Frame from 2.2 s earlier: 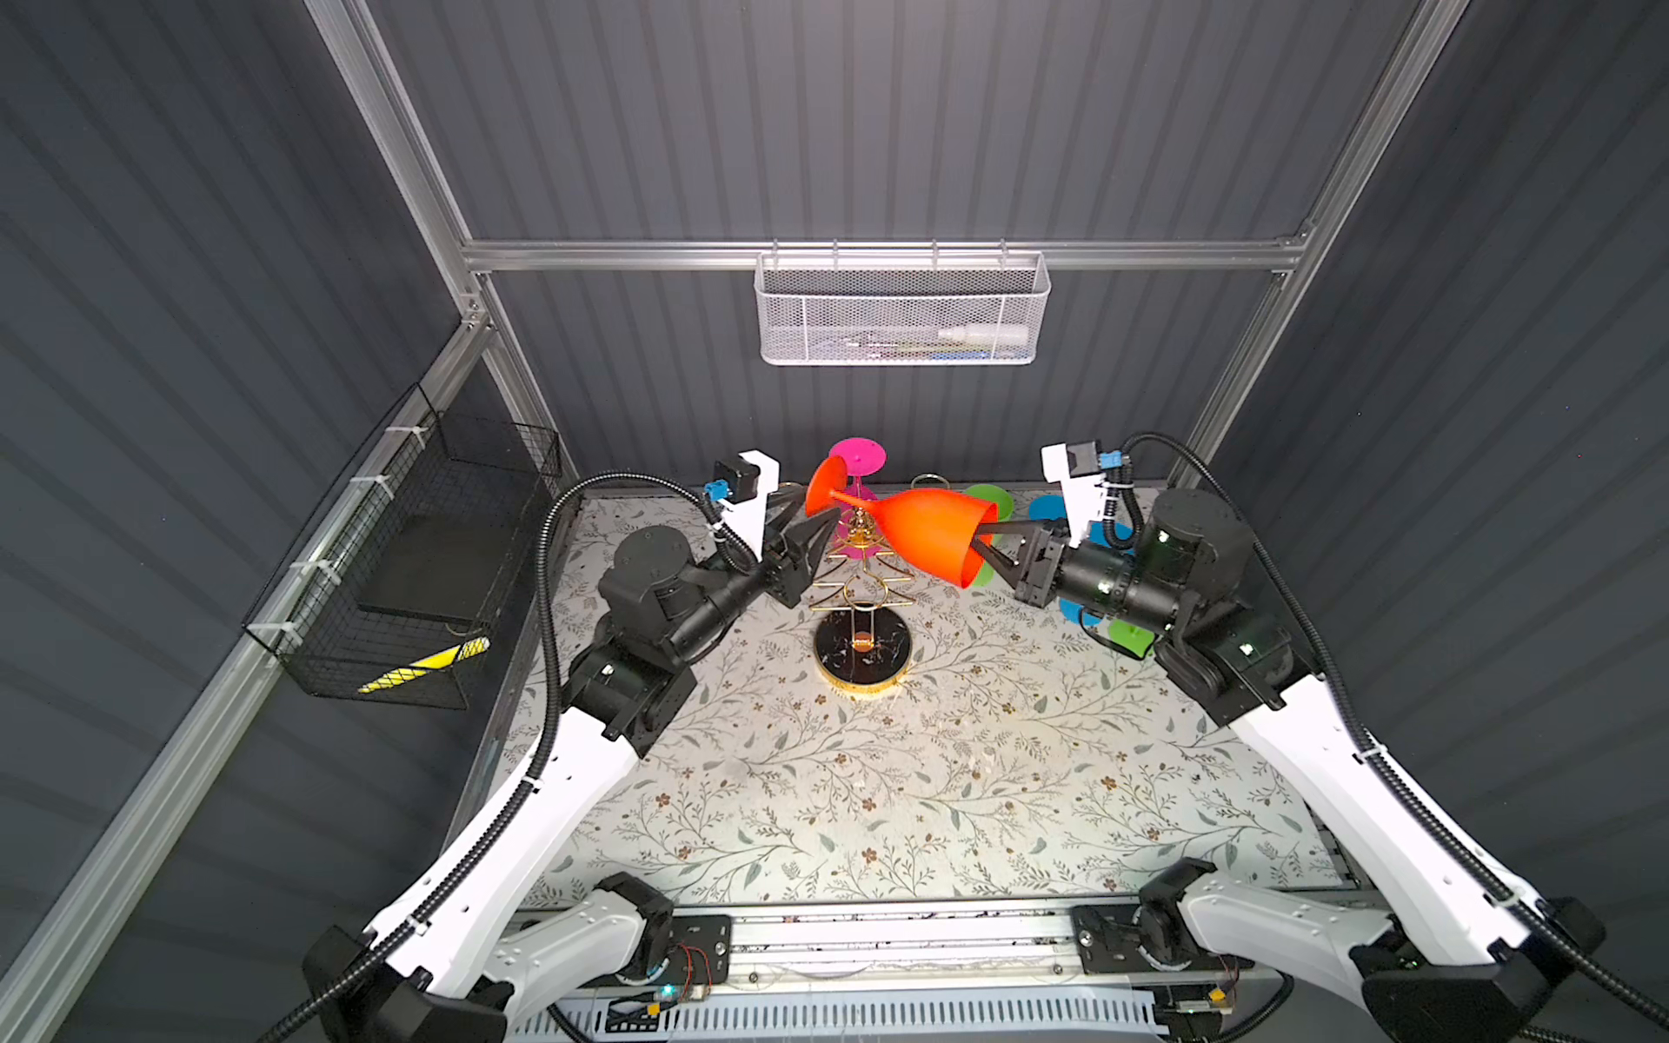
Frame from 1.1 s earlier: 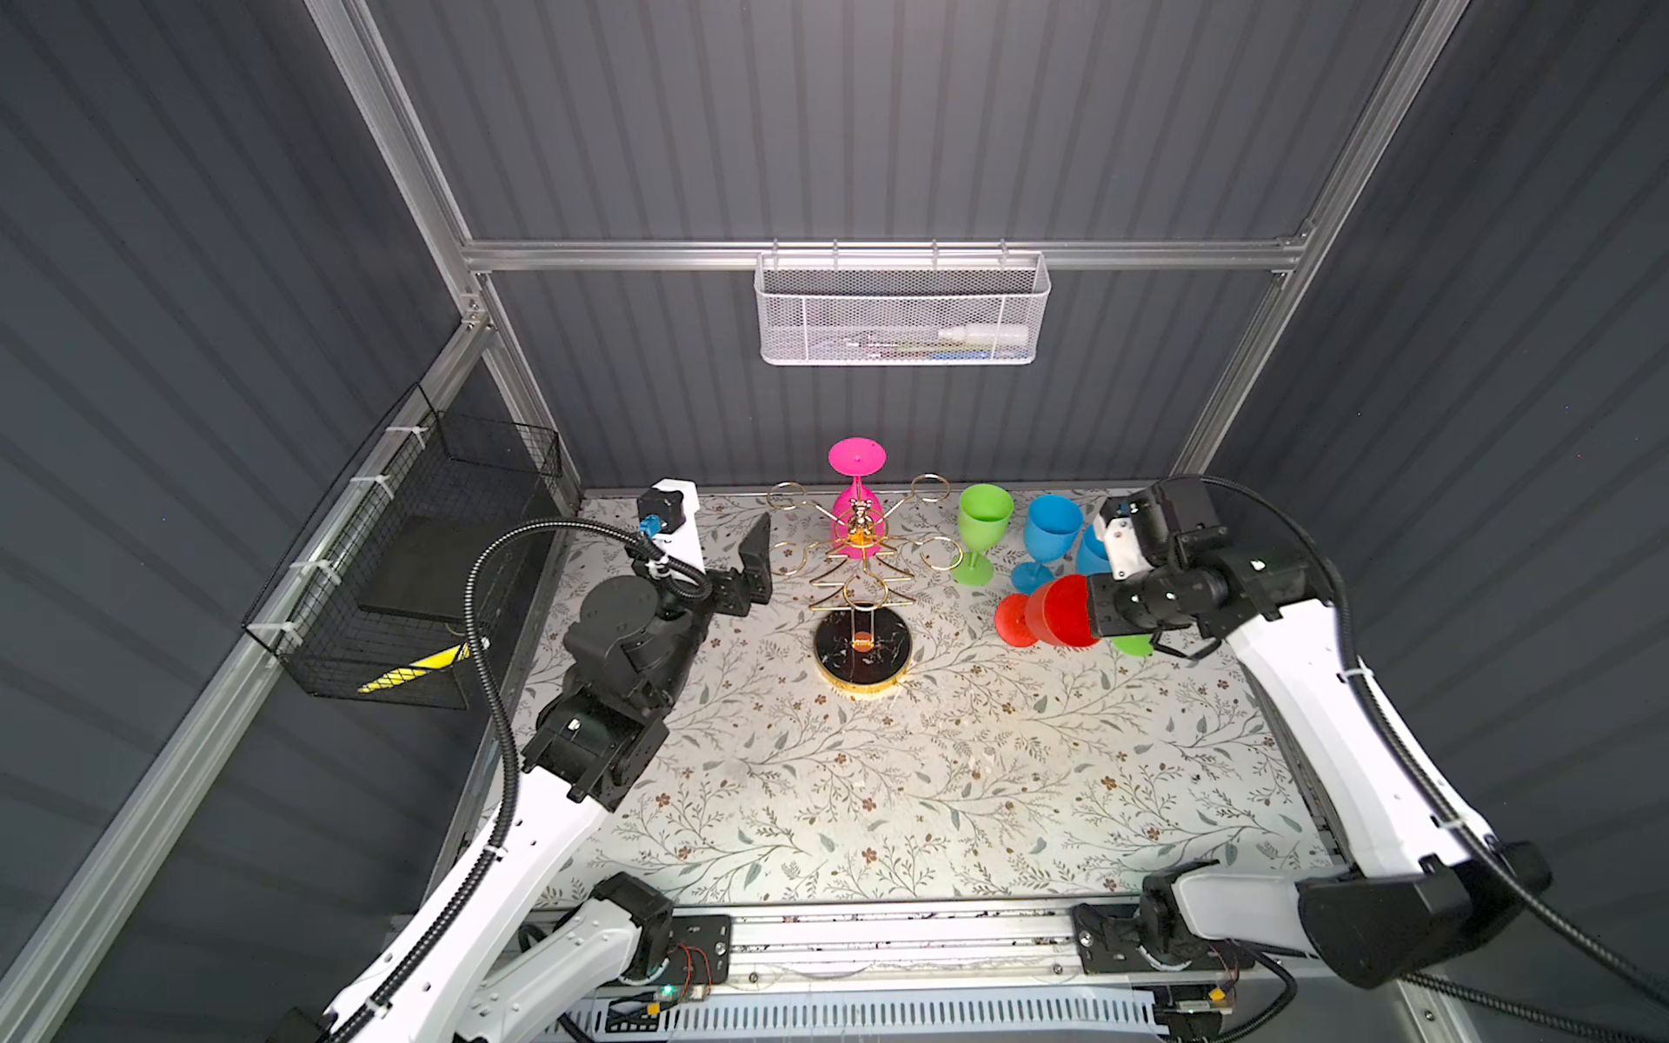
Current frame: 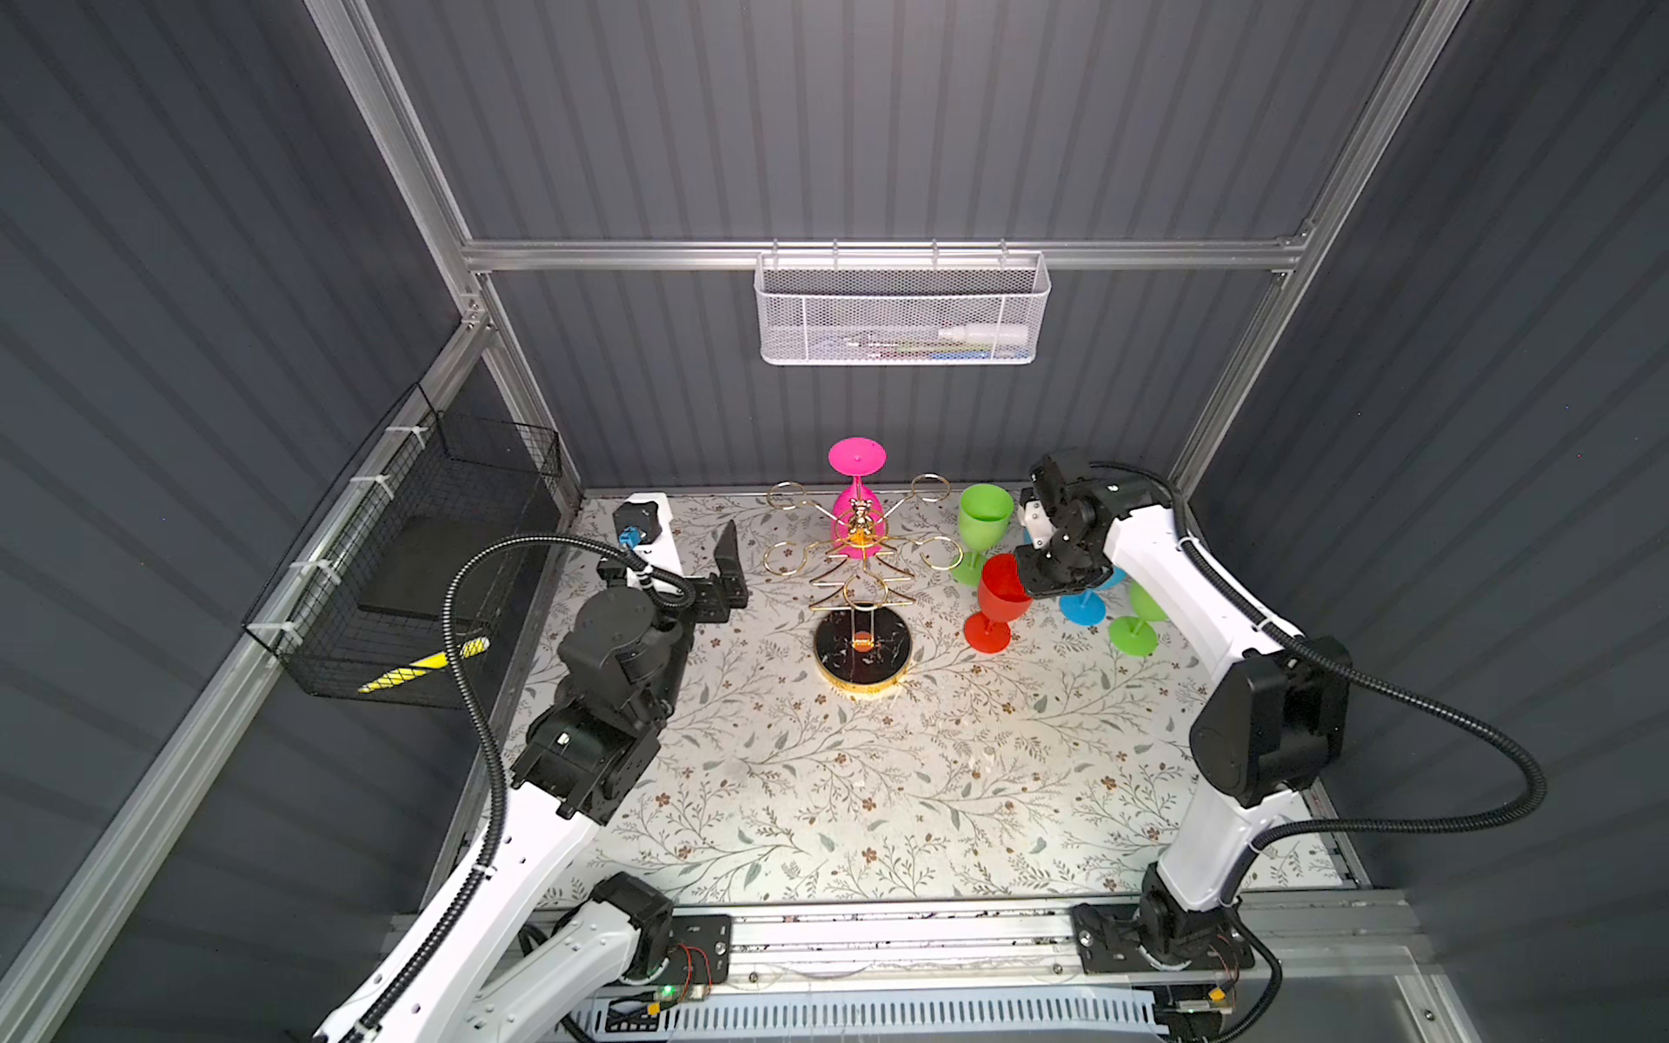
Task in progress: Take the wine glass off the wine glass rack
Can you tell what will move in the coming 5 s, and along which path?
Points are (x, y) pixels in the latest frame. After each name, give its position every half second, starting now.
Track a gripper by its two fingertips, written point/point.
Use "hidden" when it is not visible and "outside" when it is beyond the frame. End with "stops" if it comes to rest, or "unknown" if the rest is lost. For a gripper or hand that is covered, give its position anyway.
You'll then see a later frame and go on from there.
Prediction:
robot's left gripper: (654, 527)/(732, 526) (650, 470)/(708, 458) (752, 441)/(785, 433) (778, 443)/(804, 431) (817, 450)/(844, 440) (825, 454)/(847, 448) (829, 452)/(846, 447) (843, 443)/(847, 441) stops
robot's right gripper: (1027, 588)/(1039, 585) (1050, 553)/(1098, 553) (1045, 574)/(1104, 563) (1041, 586)/(1096, 577) (1038, 590)/(1093, 580) (1039, 591)/(1094, 581) (1040, 592)/(1094, 581) stops

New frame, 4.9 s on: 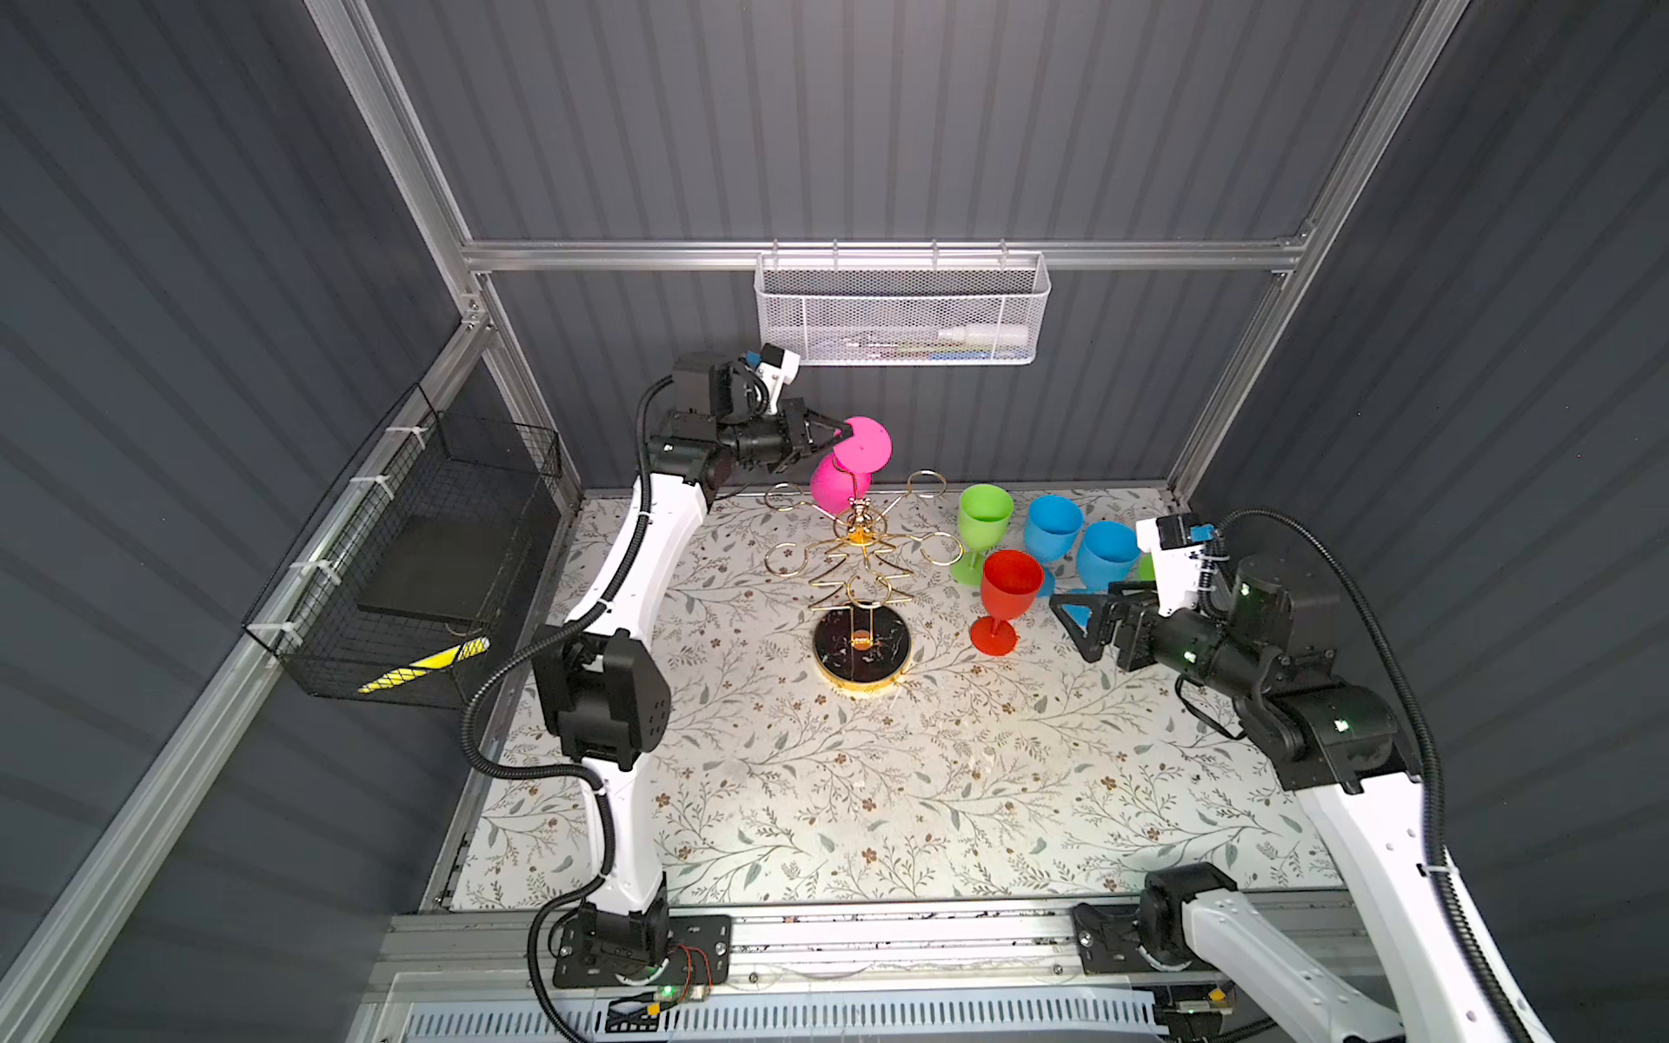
pink wine glass: (850, 467) (848, 476) (853, 486) (862, 476) (864, 446) (867, 417) (858, 376) (860, 405) (880, 475) stops
robot's left gripper: (848, 429)/(849, 428) (845, 440)/(846, 440) (855, 452)/(856, 451) (862, 450)/(862, 449) (870, 431)/(871, 430) (869, 399)/(870, 398) (834, 341)/(835, 340) (815, 360)/(815, 359) (843, 438)/(843, 437) stops
robot's right gripper: (1049, 599)/(1105, 585) (1051, 601)/(1108, 586) (1052, 603)/(1109, 588) (1053, 603)/(1111, 588) (1055, 602)/(1113, 588) (1056, 601)/(1115, 587) (1061, 588)/(1121, 572) (1034, 578)/(1091, 540) (973, 556)/(1026, 487) (913, 536)/(956, 459) (868, 532)/(905, 458)

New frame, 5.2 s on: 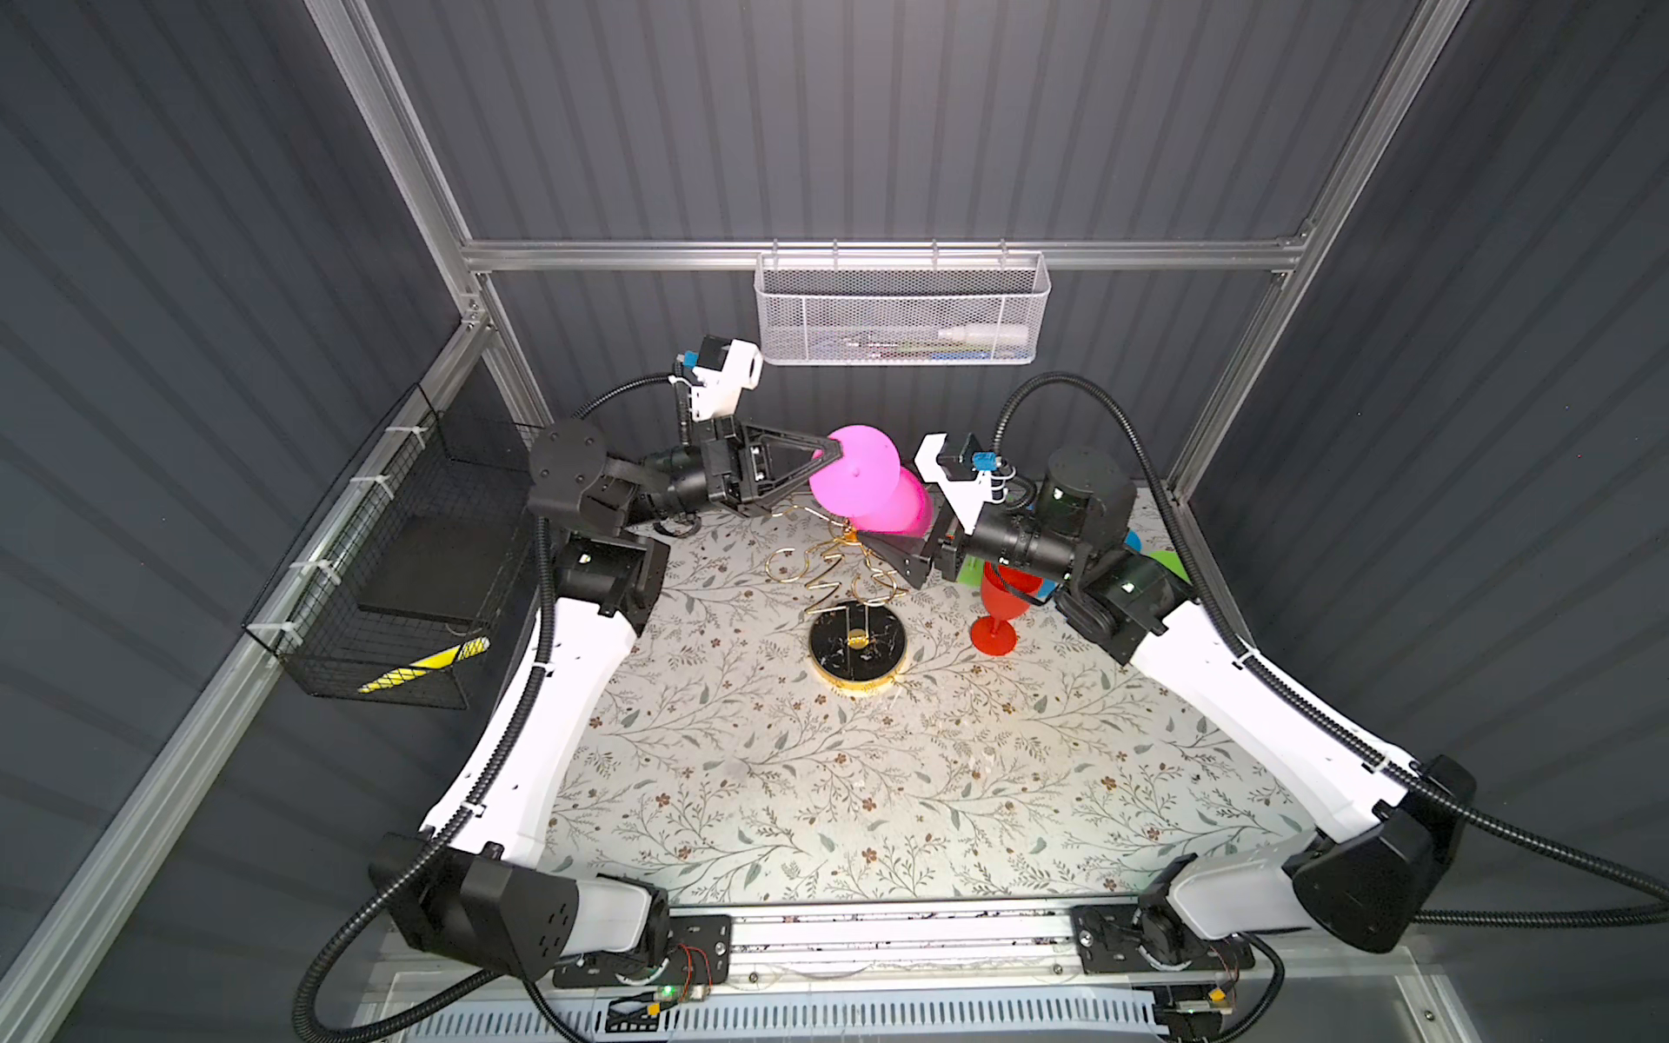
pink wine glass: (871, 485) (910, 508) (949, 532) (951, 580) (927, 600) (907, 610) (909, 600) (908, 578) (905, 567) (905, 572) (905, 583)
robot's left gripper: (840, 451)/(839, 450) (842, 450)/(839, 443) (803, 472)/(820, 491) (836, 518)/(856, 561) (855, 524)/(871, 568) (859, 532)/(869, 556) (851, 530)/(852, 533) (824, 524)/(826, 526) (819, 517)/(822, 518) (818, 517)/(820, 519) (777, 497)/(835, 529)
robot's right gripper: (859, 531)/(894, 460) (868, 533)/(896, 479) (928, 580)/(961, 537) (940, 622)/(974, 590) (911, 634)/(944, 605) (889, 645)/(921, 616) (881, 640)/(918, 610) (957, 622)/(985, 589) (963, 600)/(980, 582) (948, 583)/(949, 582) (983, 583)/(983, 582)

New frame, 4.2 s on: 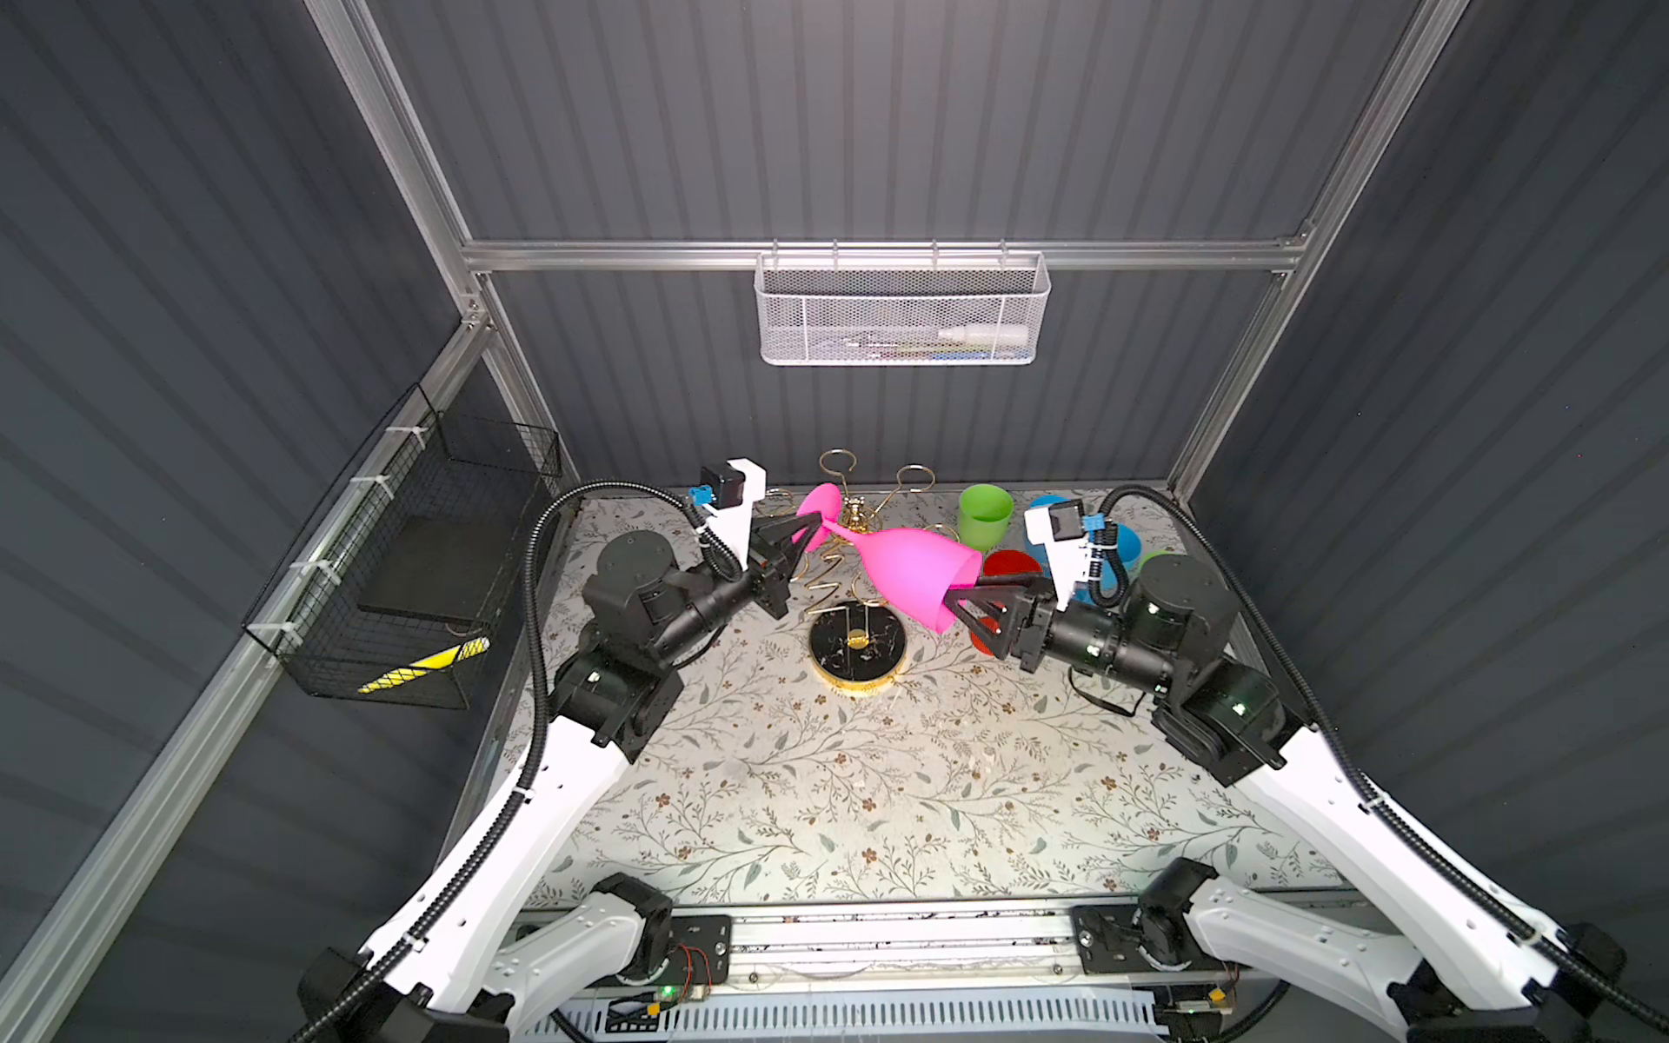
pink wine glass: (905, 566) (905, 577) (905, 588) (905, 605) (905, 602) (905, 589) (922, 671) (978, 694) stops
robot's left gripper: (818, 516)/(820, 518) (818, 515)/(820, 517) (758, 504)/(828, 537) (734, 528)/(808, 557) (752, 524)/(820, 574) (736, 522)/(808, 583) (618, 518)/(713, 522) (581, 551)/(667, 534) (584, 556)/(669, 540) stops
robot's right gripper: (945, 592)/(958, 581) (954, 582)/(955, 581) (990, 584)/(990, 584) (955, 616)/(956, 616) (959, 609)/(959, 609) (959, 594)/(960, 594) (951, 669)/(951, 669) (1015, 687)/(1016, 687) (1002, 673)/(1002, 673) (990, 655)/(1005, 650) (1028, 628)/(1091, 621)

